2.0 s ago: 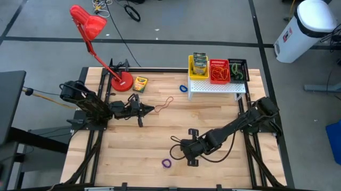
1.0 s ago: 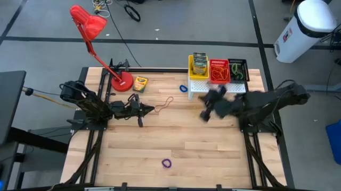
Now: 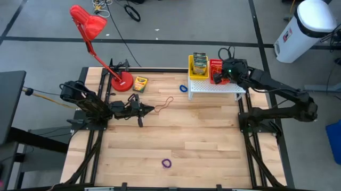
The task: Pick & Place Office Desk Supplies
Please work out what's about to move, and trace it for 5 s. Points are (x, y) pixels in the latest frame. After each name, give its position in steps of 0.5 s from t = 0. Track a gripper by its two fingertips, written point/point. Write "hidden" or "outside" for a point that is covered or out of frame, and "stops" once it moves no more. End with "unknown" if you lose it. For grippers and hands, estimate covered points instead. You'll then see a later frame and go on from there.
robot's left gripper: (154, 107)/(155, 108) (154, 107)/(155, 108) (154, 107)/(155, 108) (154, 107)/(155, 108) (154, 107)/(155, 108) (161, 107)/(162, 107) (152, 89)/(155, 93) (148, 86)/(152, 92) (161, 120)/(160, 125) (167, 151)/(166, 157) (169, 155)/(168, 161)
robot's right gripper: (222, 67)/(222, 67) (218, 63)/(225, 60) (194, 83)/(194, 83) (192, 103)/(193, 103) (189, 112)/(189, 112) stops

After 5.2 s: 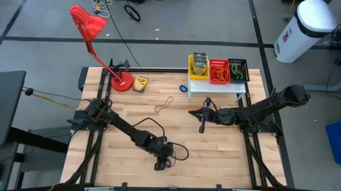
purple hair tie: (166, 163) (166, 162) (162, 155) (159, 143) (161, 122) (163, 118) stops
robot's left gripper: (168, 156)/(167, 161) (164, 153)/(164, 155) (160, 146)/(161, 147) (161, 140)/(161, 141) (161, 120)/(161, 120) (166, 115)/(166, 116) stops
robot's right gripper: (188, 112)/(189, 112) (188, 112)/(189, 112) (190, 121)/(190, 120) (193, 121)/(193, 121) (188, 127)/(189, 125) (170, 123)/(174, 119) (167, 121)/(170, 117) (167, 121)/(170, 117) (167, 120)/(170, 116) (166, 118)/(170, 114) (167, 117)/(167, 116)

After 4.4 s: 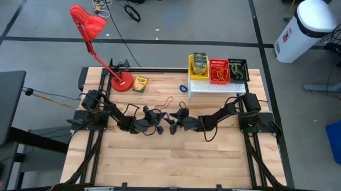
purple hair tie: (166, 116) (164, 117) (163, 118) hidden hidden hidden hidden hidden hidden (240, 76) (240, 76)
robot's left gripper: (165, 113)/(165, 114) (165, 114)/(165, 114) (164, 116)/(166, 118) (157, 121)/(159, 126) (147, 114)/(148, 118) stops
robot's right gripper: (165, 119)/(169, 114) (167, 117)/(167, 116) (167, 117)/(167, 116) (168, 117)/(168, 117) (187, 106)/(187, 105) (229, 72)/(230, 72) (241, 73)/(242, 73) (240, 70)/(247, 69) (224, 77)/(228, 74) (196, 102)/(196, 102) (185, 114)/(185, 114)

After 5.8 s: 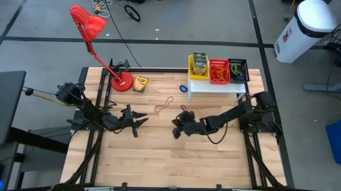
robot's right gripper: (174, 121)/(174, 120) (161, 114)/(163, 112) (164, 108)/(166, 103) (164, 107)/(165, 102) (163, 108)/(163, 103) (163, 108)/(163, 108) (163, 111)/(163, 111) (174, 97)/(174, 97) (201, 66)/(201, 66) (219, 57)/(219, 57) (220, 64)/(220, 64)

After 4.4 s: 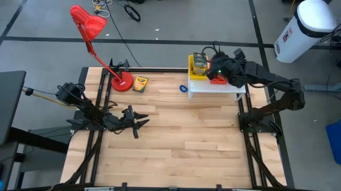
robot's left gripper: (149, 116)/(150, 120) (149, 116)/(150, 120) (149, 116)/(150, 120) (149, 116)/(150, 120) (150, 116)/(151, 120) (154, 115)/(155, 120) (158, 112)/(159, 117) (149, 98)/(151, 101) (142, 86)/(146, 91) (137, 80)/(140, 83) (132, 77)/(132, 78)
robot's right gripper: (217, 57)/(217, 57) (221, 62)/(221, 62) (218, 69)/(224, 66) (196, 96)/(197, 95) (188, 119)/(188, 119) stops

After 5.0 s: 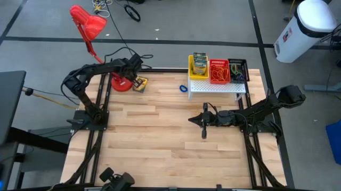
yellow crayon box: (140, 84) (142, 86) (146, 89) (151, 92) (155, 96) (157, 99) (158, 99) (161, 100) stops
robot's left gripper: (132, 77)/(132, 78) (136, 83)/(136, 83) (146, 95)/(146, 95) (145, 85)/(145, 86) (147, 92)/(148, 93) (147, 95)/(148, 97) (148, 95)/(150, 97) (150, 97)/(152, 99) (153, 99)/(153, 100) (152, 96)/(152, 96) (150, 96)/(151, 98)

